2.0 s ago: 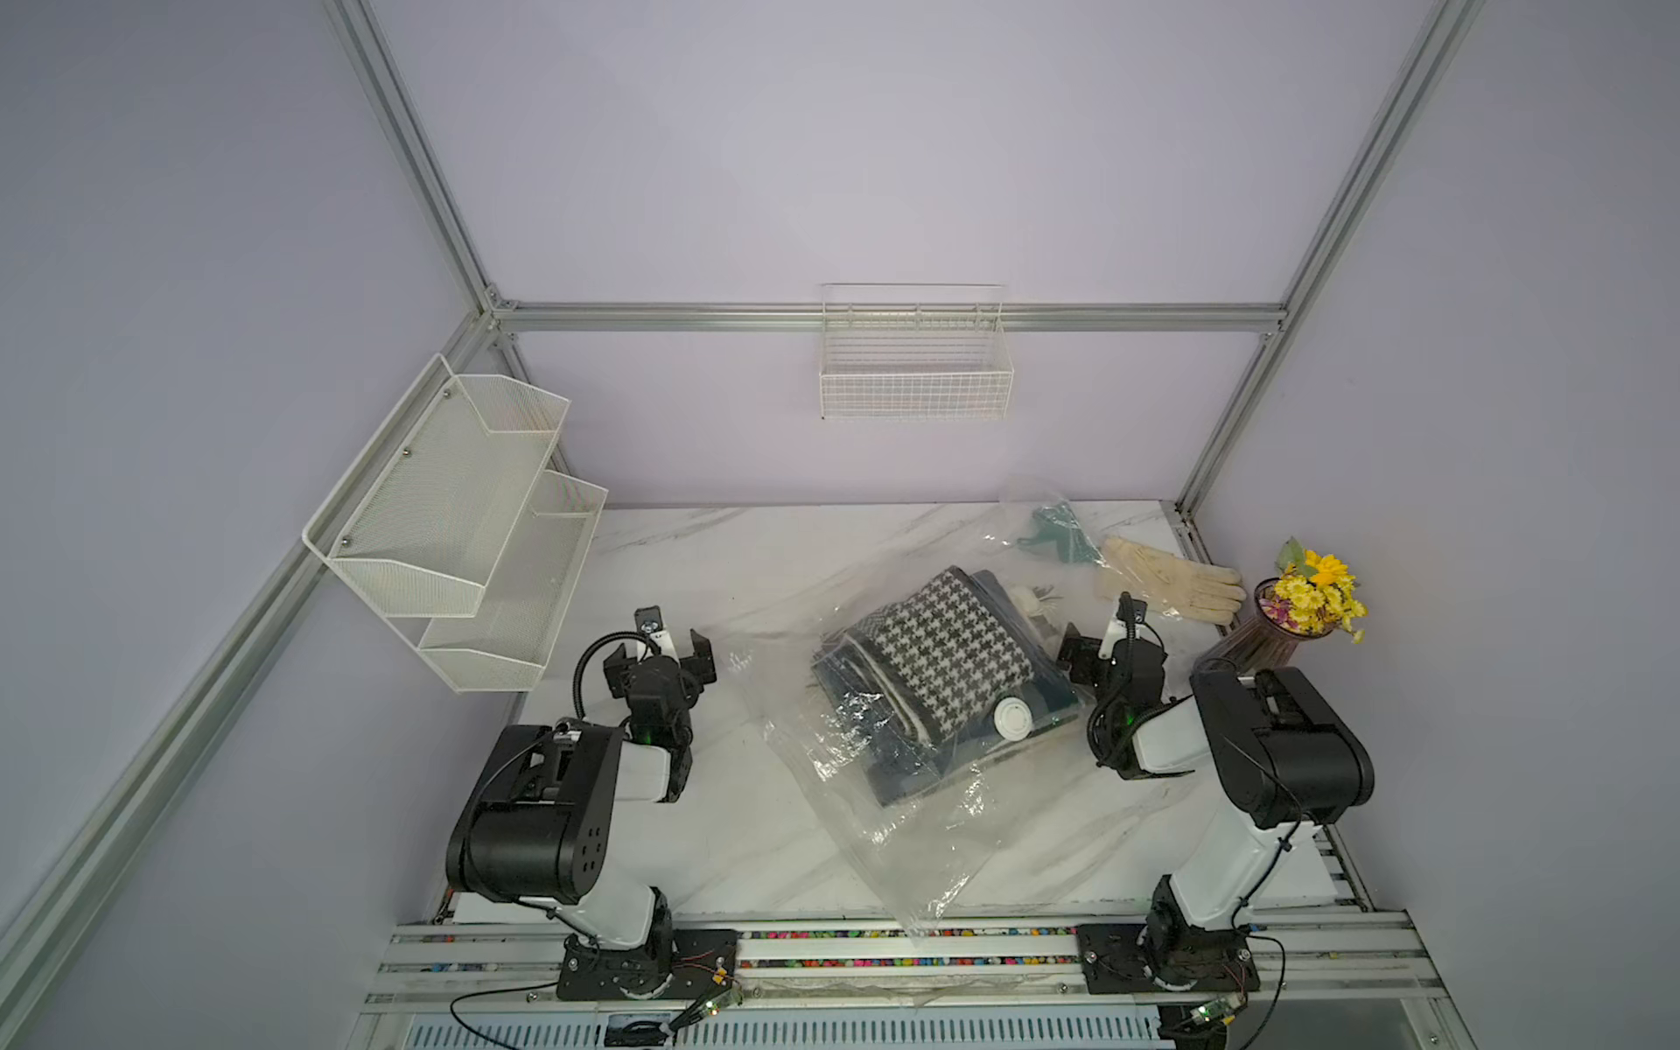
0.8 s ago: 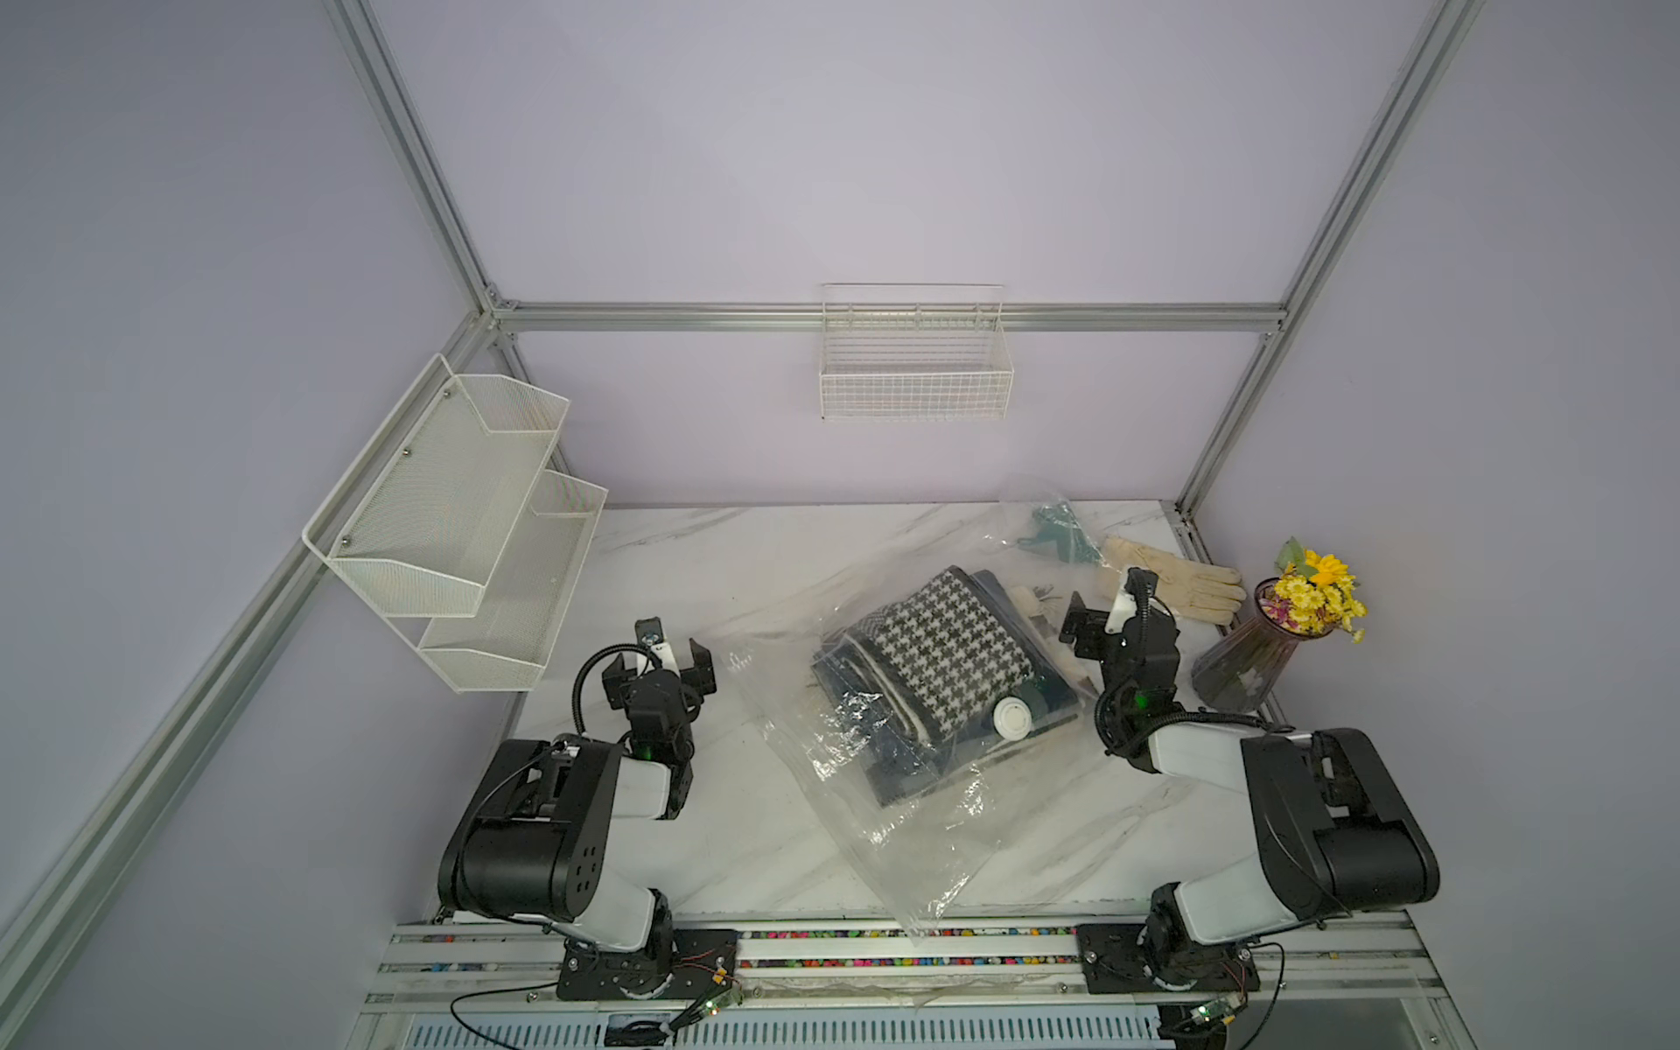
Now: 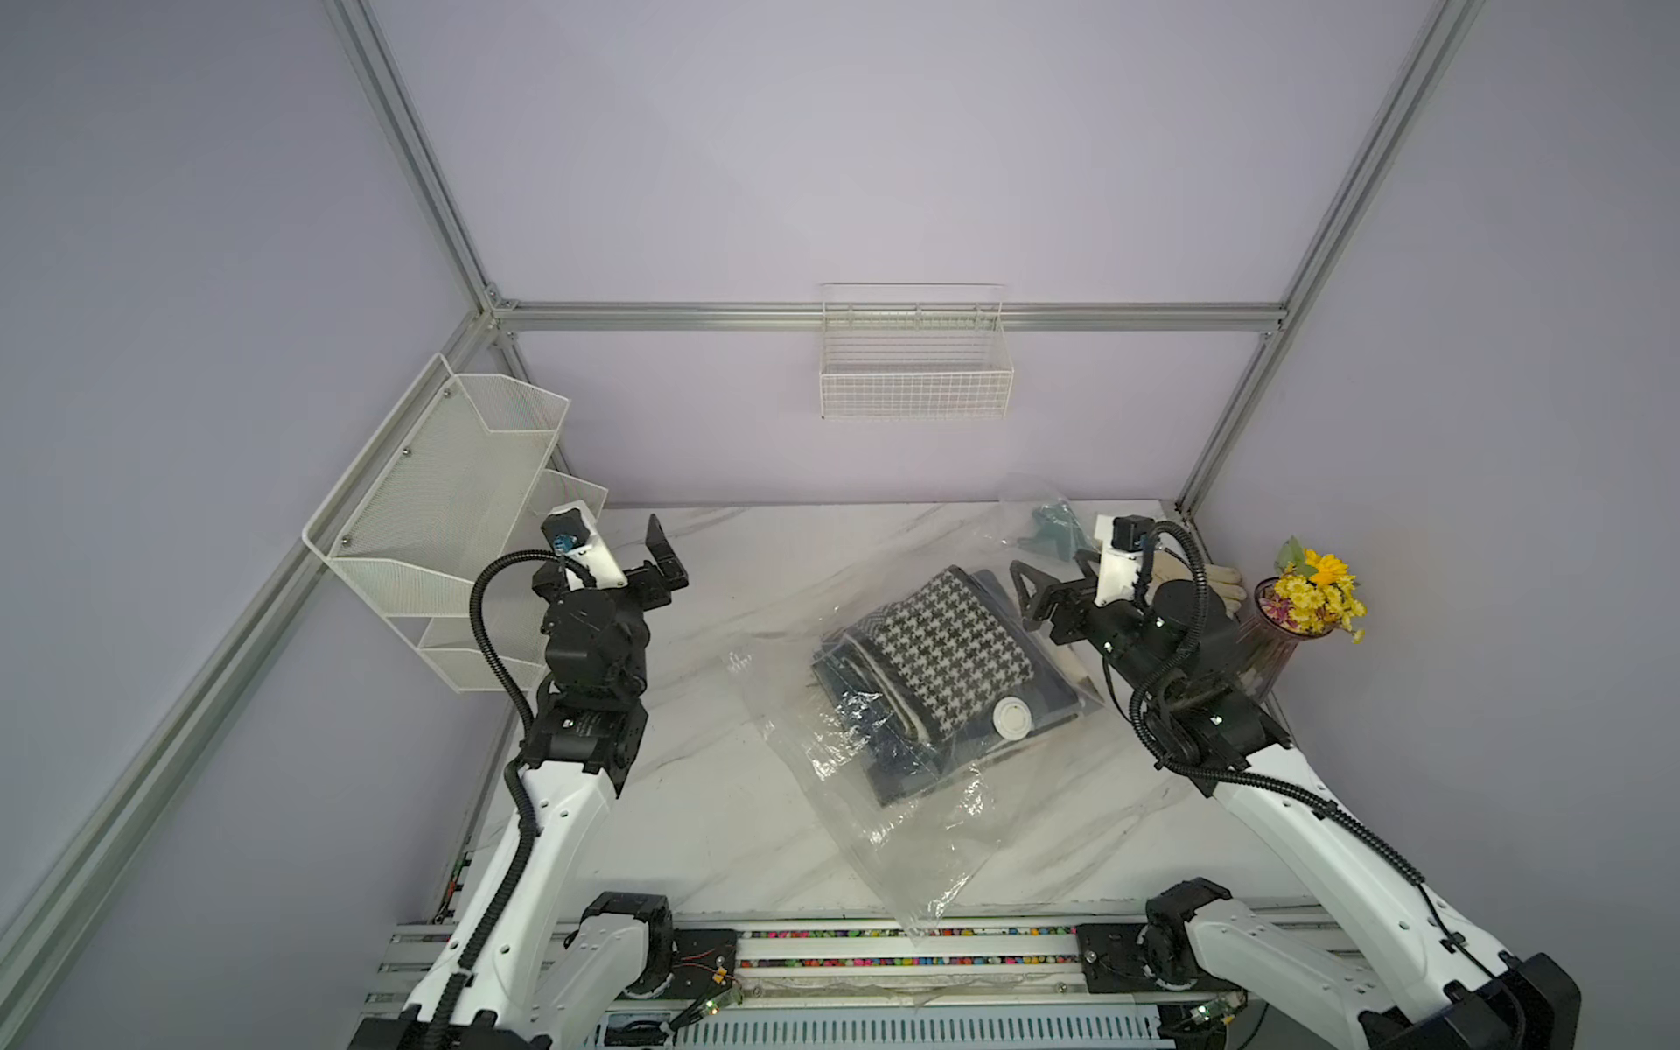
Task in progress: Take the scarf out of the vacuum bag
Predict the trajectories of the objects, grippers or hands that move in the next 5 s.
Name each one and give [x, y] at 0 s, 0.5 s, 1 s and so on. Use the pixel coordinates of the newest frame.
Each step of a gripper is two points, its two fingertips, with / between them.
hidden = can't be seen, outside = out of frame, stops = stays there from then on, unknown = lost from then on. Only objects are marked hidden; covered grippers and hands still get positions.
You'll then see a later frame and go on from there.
clear plastic vacuum bag: [948, 698] [948, 698] [948, 697] [948, 694] [948, 689] [954, 684] [963, 677] [970, 667] stops
robot's left gripper: [575, 541]/[656, 520] [664, 582]/[725, 564] [703, 653]/[755, 627] [716, 714]/[760, 678] [714, 715]/[756, 677] [697, 716]/[734, 673] [713, 696]/[745, 660] [769, 725]/[804, 705] [828, 713]/[861, 698] [859, 687]/[892, 675] [864, 694]/[897, 681]
robot's right gripper: [1013, 566]/[1072, 555] [907, 676]/[952, 637] [849, 835]/[892, 766] [834, 846]/[863, 796] [858, 789]/[865, 779] [858, 757]/[859, 757] [863, 721]/[864, 720] [854, 672]/[854, 671] [868, 665]/[869, 664] [889, 665]/[890, 664] [896, 662]/[896, 662]

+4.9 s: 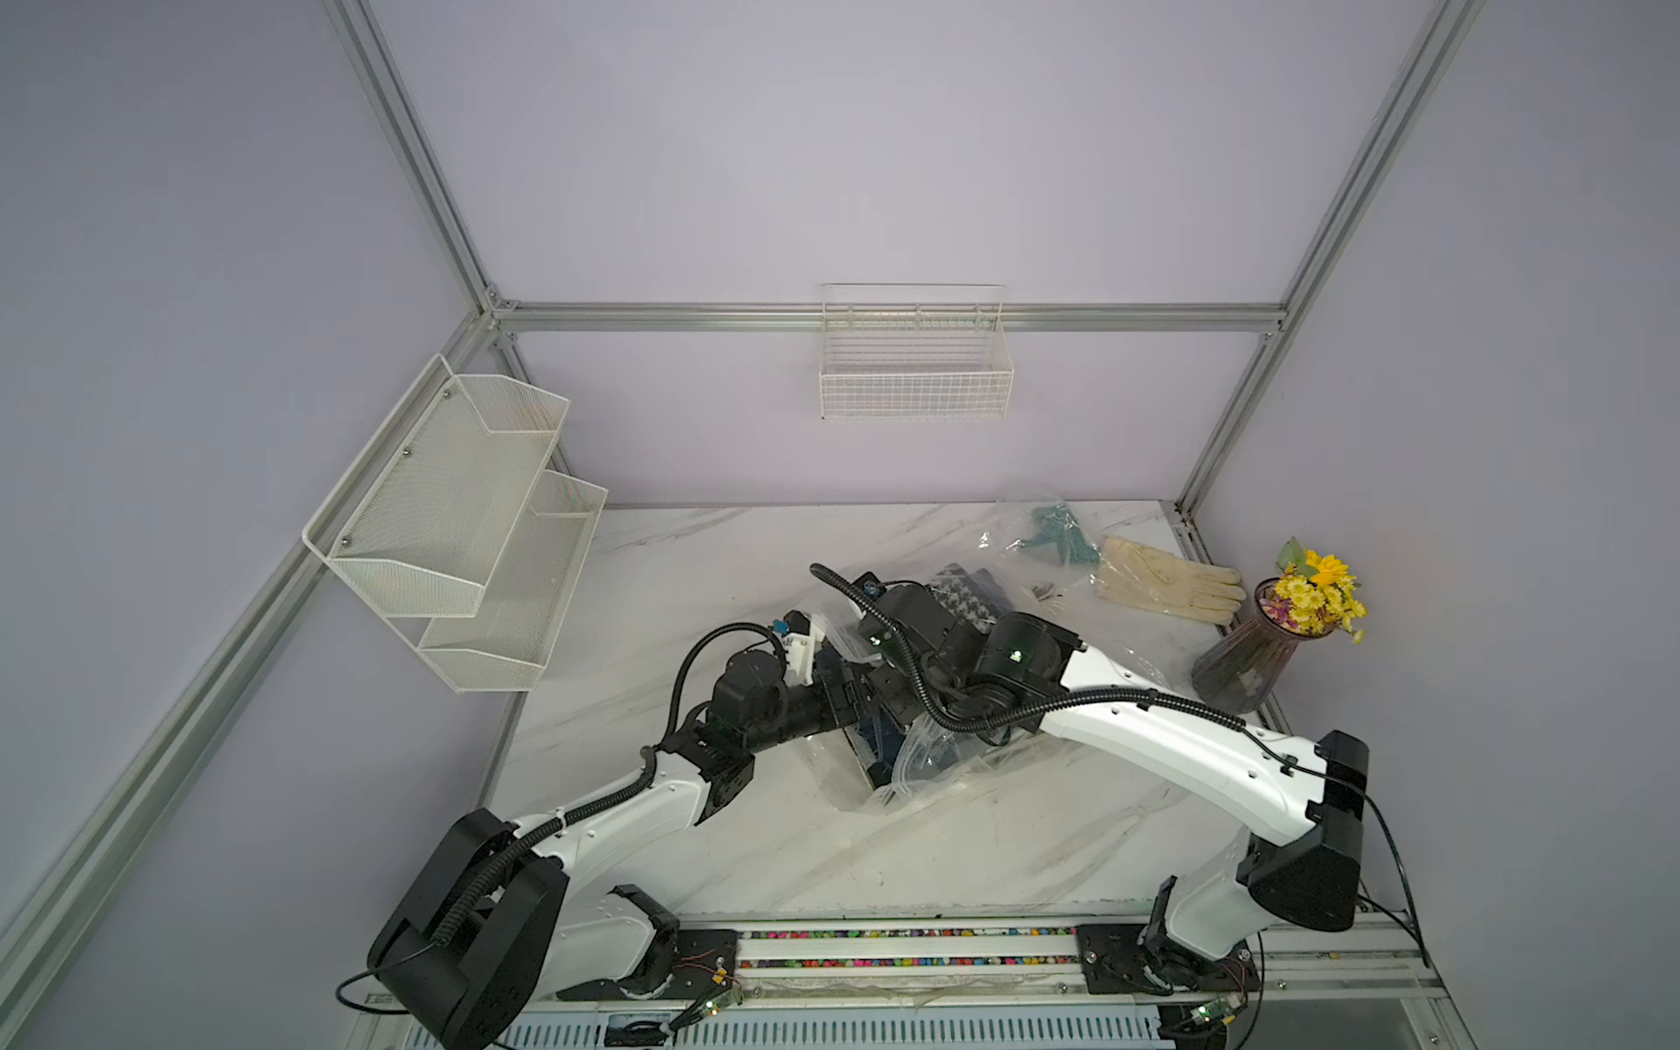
black and white houndstooth scarf: [937, 656] [937, 656] [937, 656] [937, 656] [937, 656] [932, 659] [915, 670] [887, 689] [844, 719] [801, 745] [759, 759]
robot's left gripper: [864, 690]/[897, 678] [863, 697]/[898, 683] [869, 686]/[903, 672] [871, 672]/[900, 664] [886, 658]/[896, 655] [889, 653]/[895, 652] [879, 648]/[883, 647] [849, 671]/[854, 670] [799, 720]/[807, 718] [731, 748]/[740, 745] [692, 757]/[700, 754]

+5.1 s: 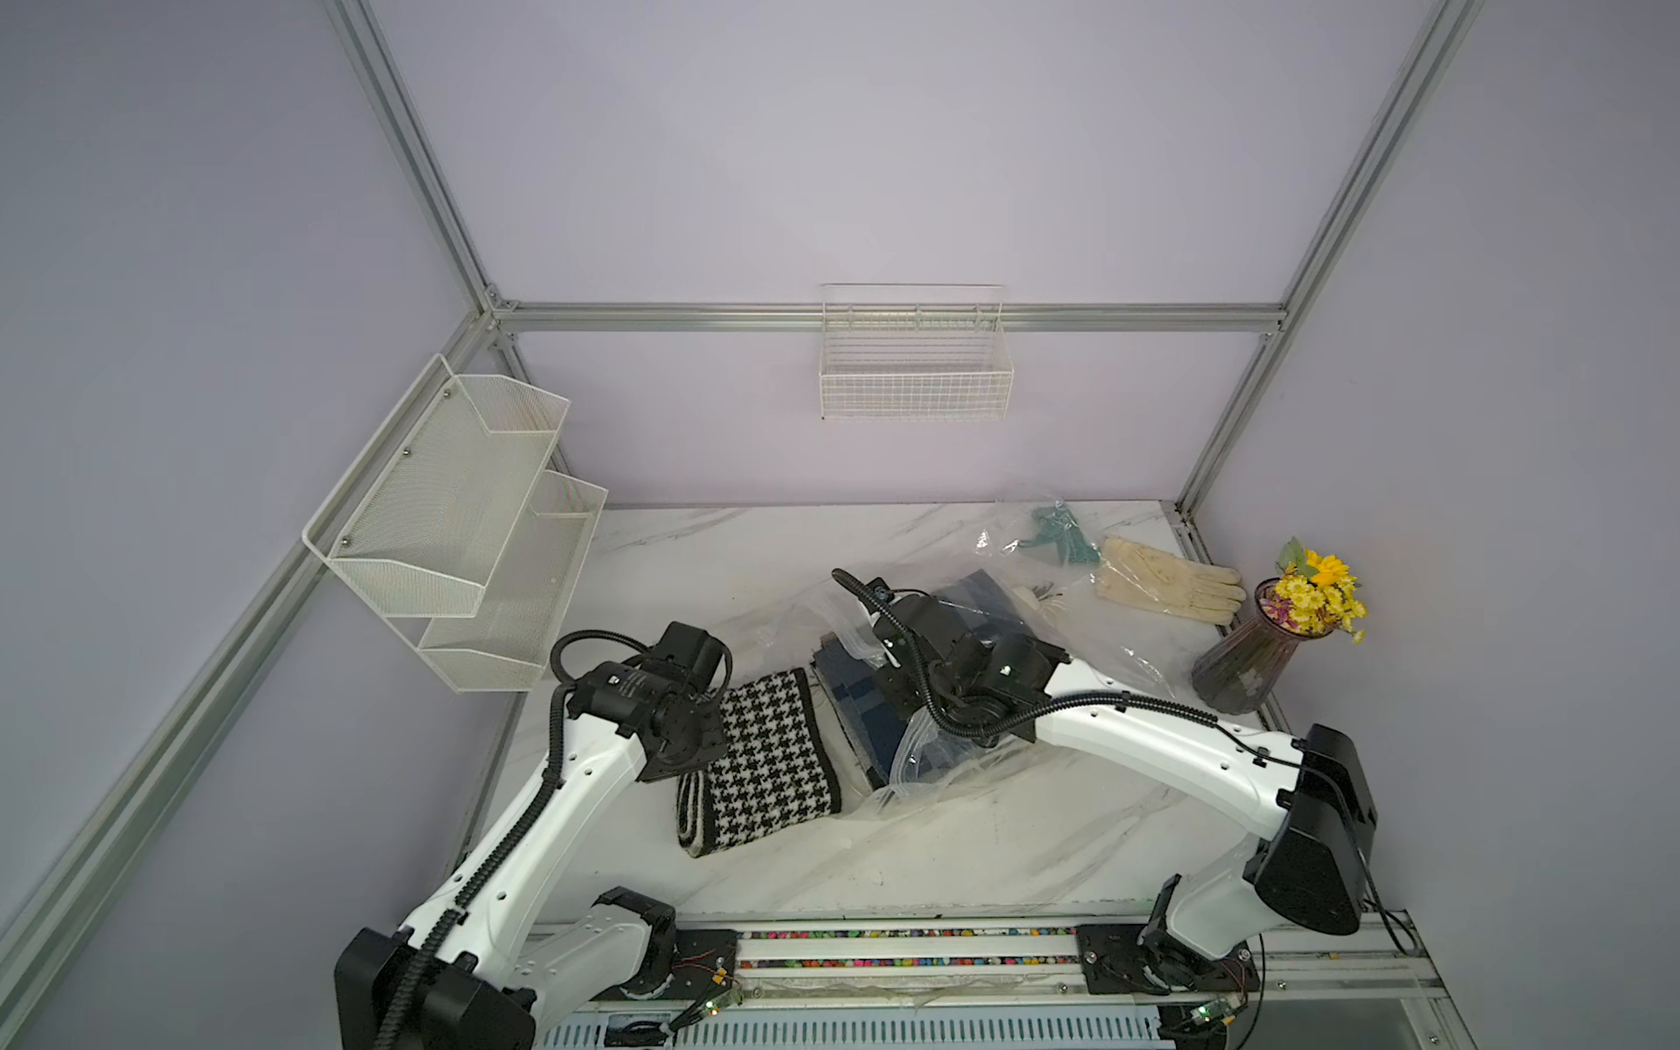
black and white houndstooth scarf: [753, 761] [727, 751] [699, 744] [678, 721] [687, 678] [692, 634] [698, 593] [693, 571] stops
robot's left gripper: [687, 756]/[695, 753] [668, 735]/[674, 733] [645, 710]/[652, 710] [627, 684]/[632, 685] [639, 630]/[645, 631] [646, 598]/[652, 599] [651, 565]/[656, 565] [648, 546]/[653, 546] [648, 537]/[655, 537] [625, 531]/[684, 535] [641, 539]/[705, 533]

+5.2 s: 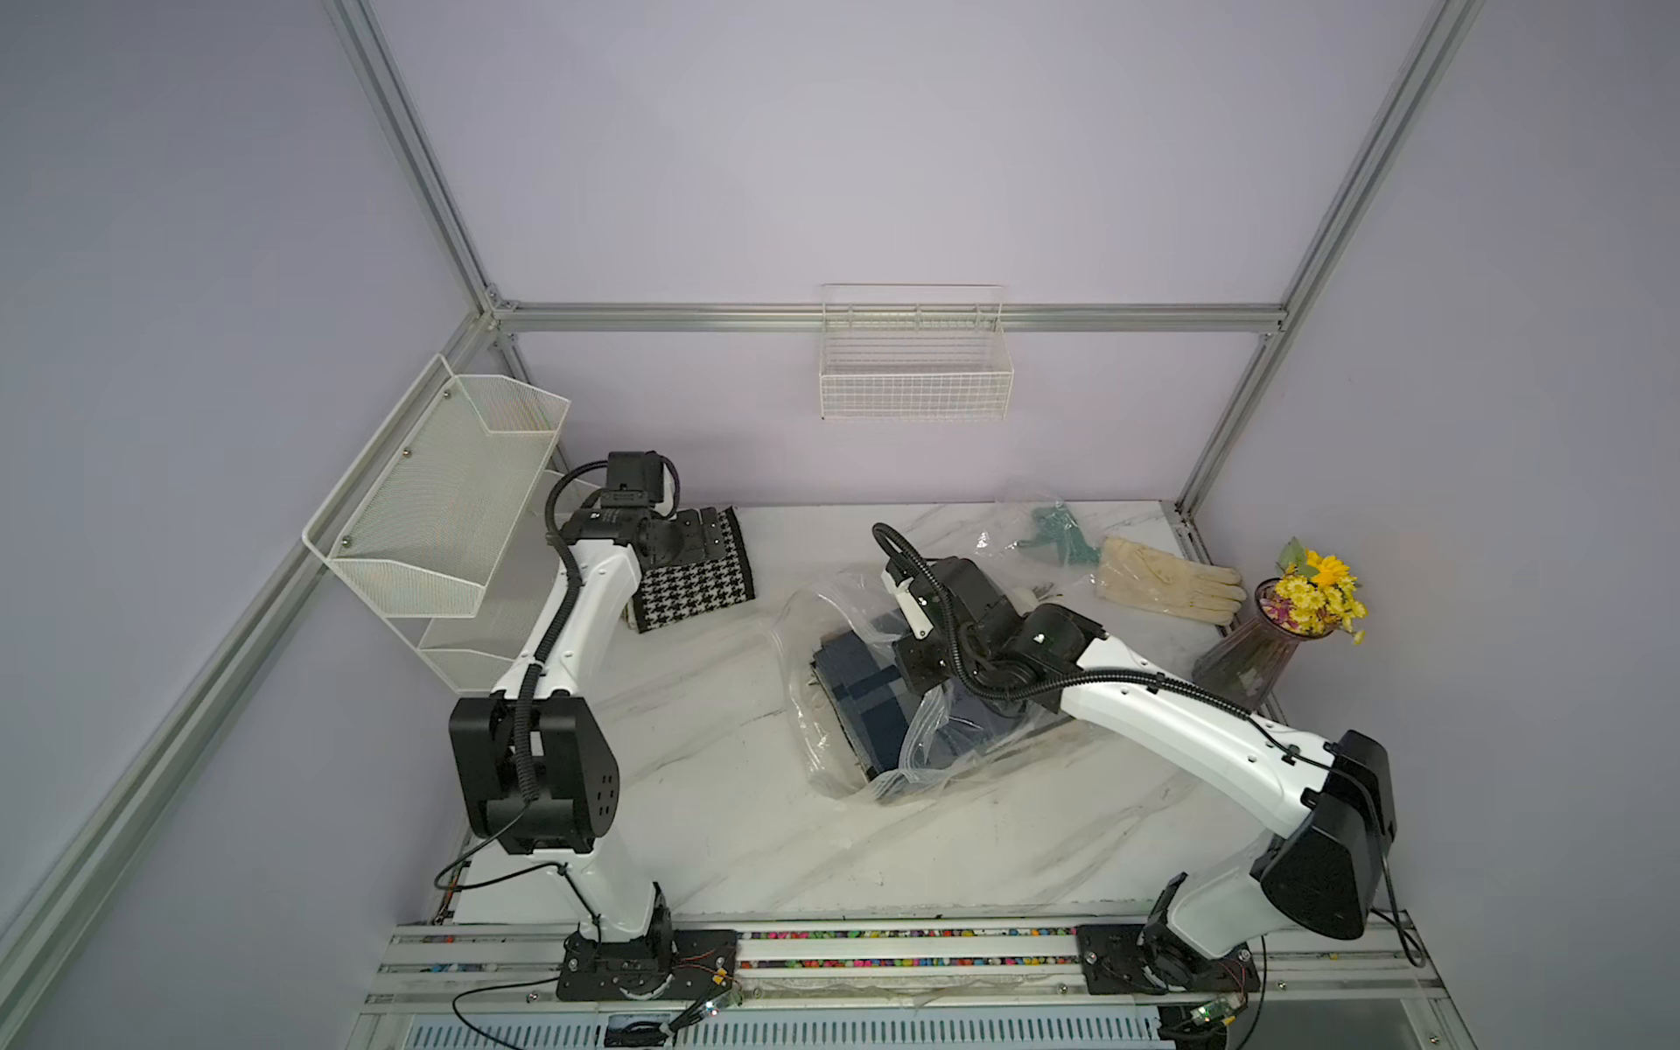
robot's left gripper: [652, 549]/[717, 536] [708, 615]/[765, 593] [796, 689]/[843, 670] [836, 691]/[877, 672] [843, 702]/[886, 683] [843, 708]/[887, 689] [862, 703]/[887, 692] [874, 683]/[898, 675] [865, 707]/[891, 698] [861, 716]/[891, 705] [879, 710]/[886, 707]
robot's right gripper: [902, 645]/[903, 645] [892, 649]/[893, 649] [887, 654]/[888, 654] [900, 656]/[900, 656] [907, 656]/[907, 656] [910, 657]/[911, 657] [926, 665]/[926, 664] [927, 663]/[928, 663] [929, 664]/[930, 664] [939, 675]/[939, 675] [945, 681]/[945, 681]

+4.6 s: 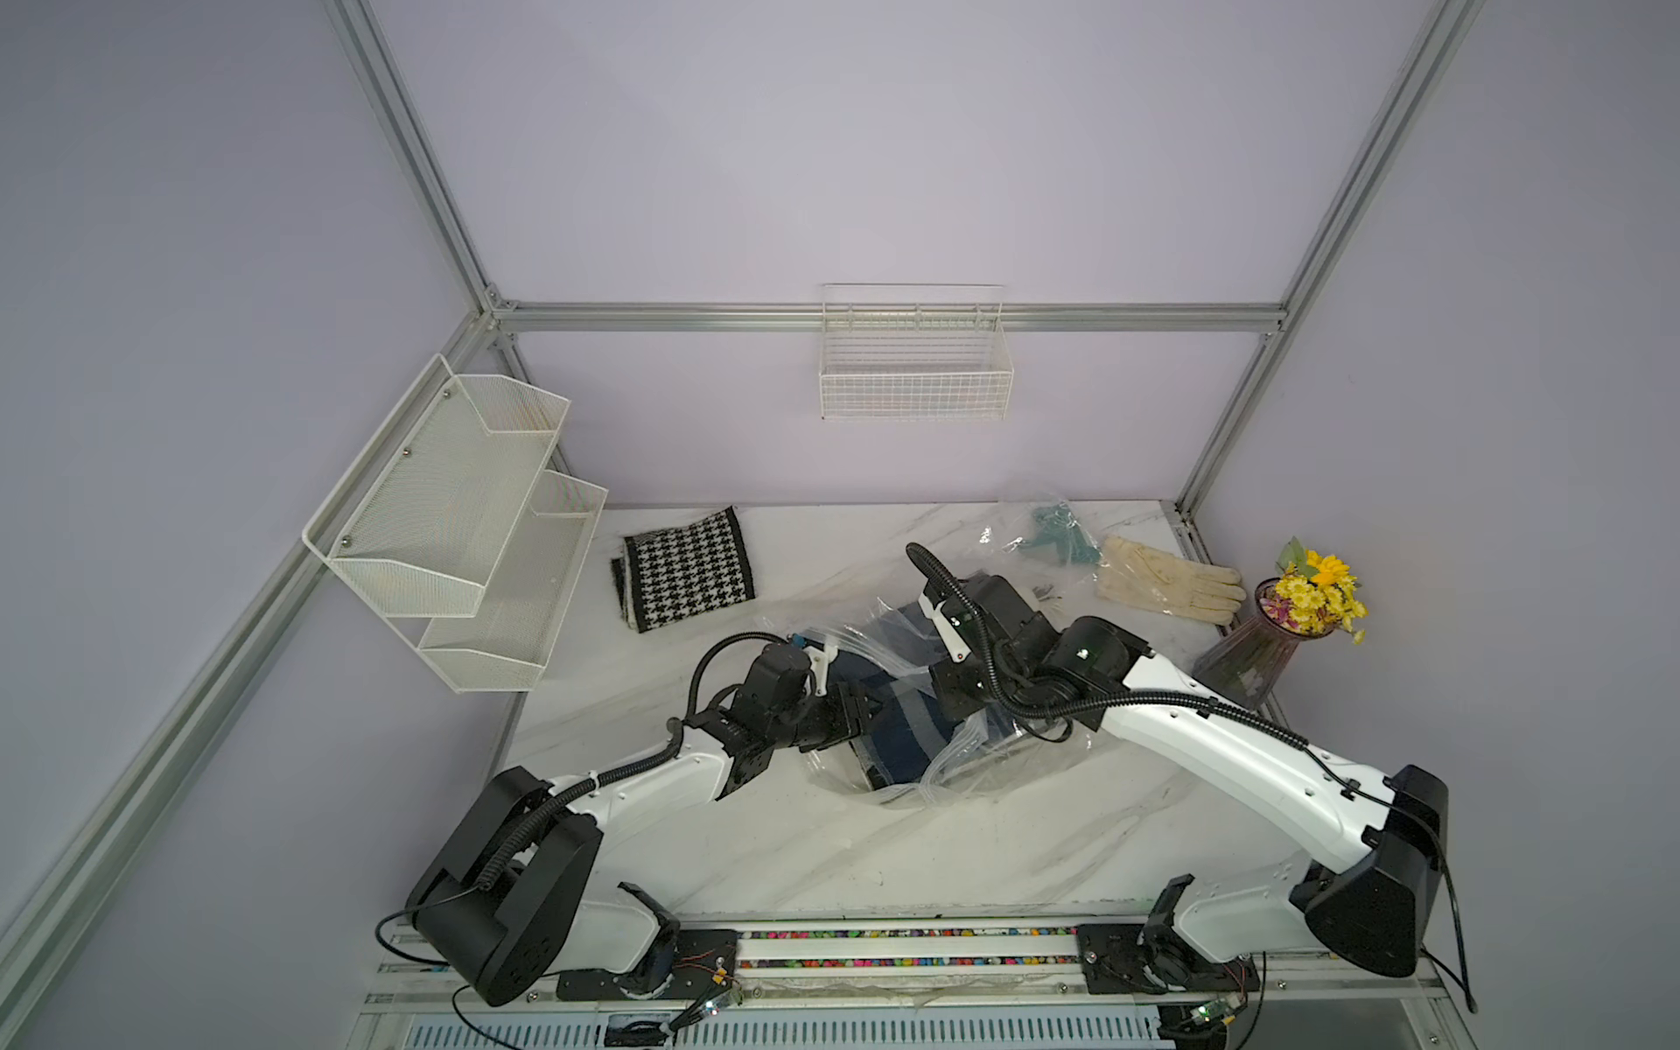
robot's left gripper: [863, 718]/[891, 707] [883, 700]/[890, 697] [891, 685]/[899, 682] [879, 685]/[904, 676] [868, 690]/[898, 680] [829, 712]/[875, 697] [856, 721]/[897, 705] [879, 781]/[920, 767] [883, 792]/[914, 773] [898, 789]/[917, 767] [900, 791]/[913, 775]
robot's right gripper: [941, 676]/[942, 676] [945, 681]/[945, 681] [944, 680]/[945, 680] [946, 679]/[947, 679] [947, 679]/[947, 679] [949, 682]/[949, 682] [943, 703]/[944, 703] [917, 730]/[918, 730] stops

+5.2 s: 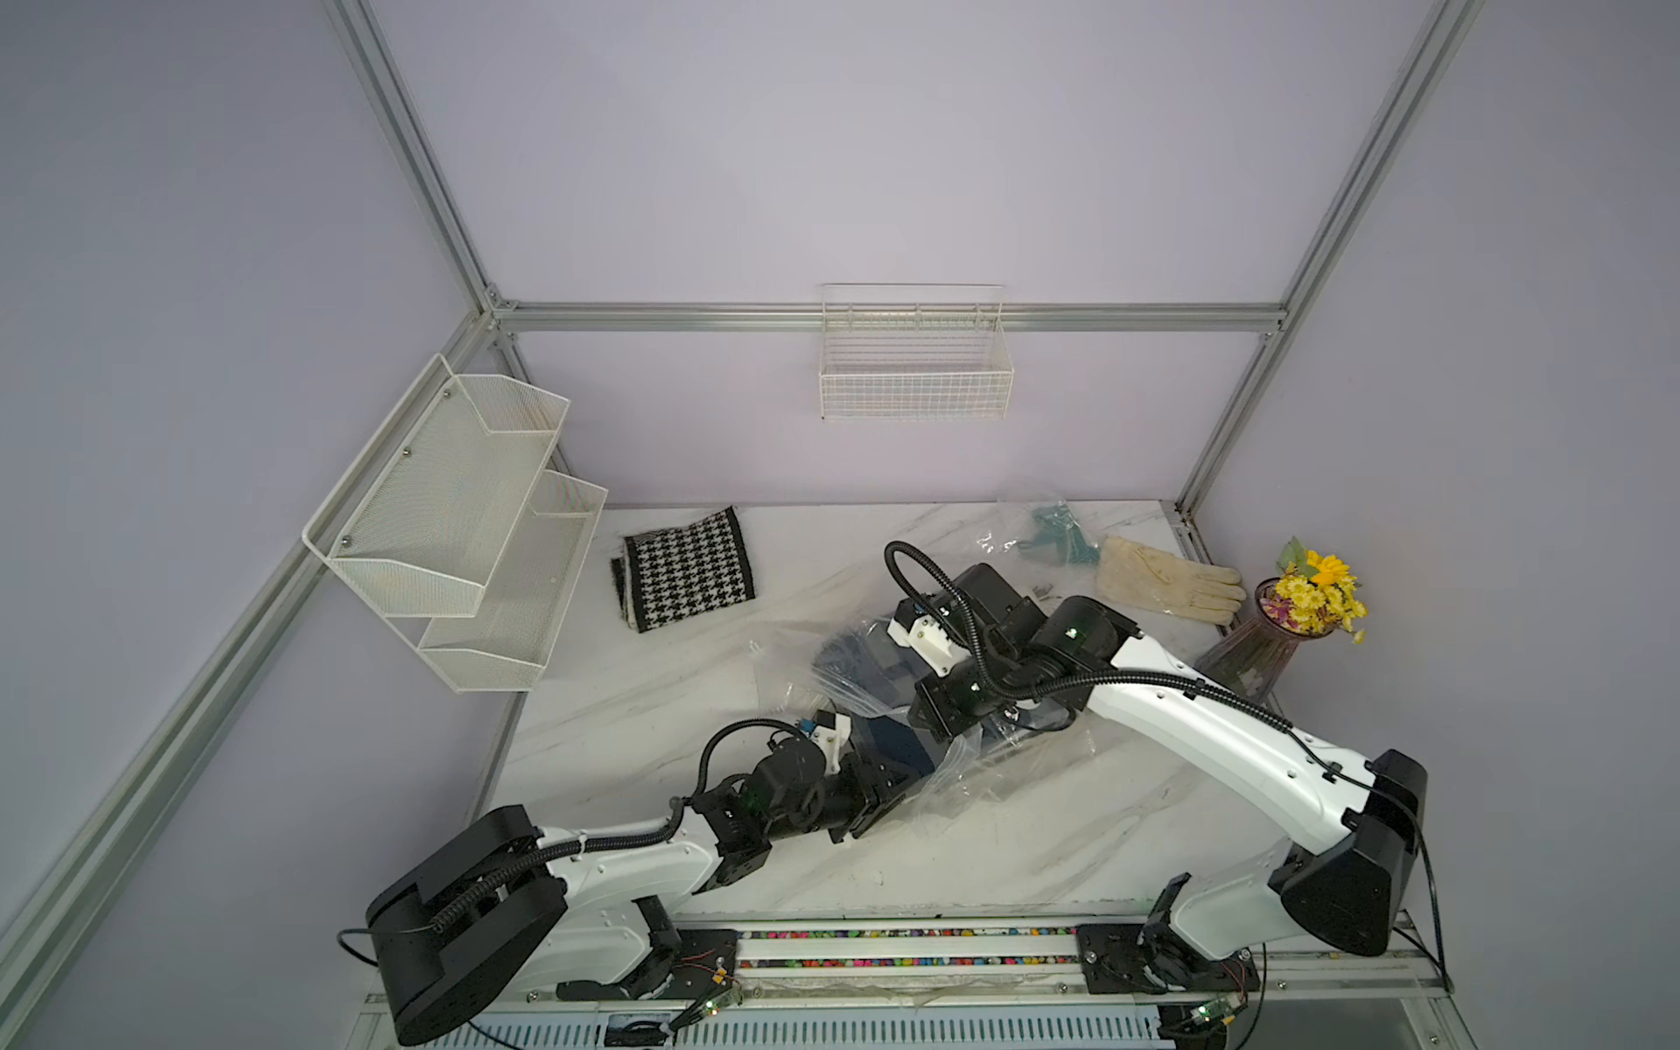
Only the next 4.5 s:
robot's left gripper: [900, 797]/[918, 776] [894, 800]/[916, 775] [895, 803]/[920, 778] [896, 792]/[920, 766] [914, 800]/[944, 771] [917, 800]/[946, 774] [914, 789]/[937, 765] [922, 776]/[928, 770] [920, 746]/[921, 745] [891, 735]/[892, 734]

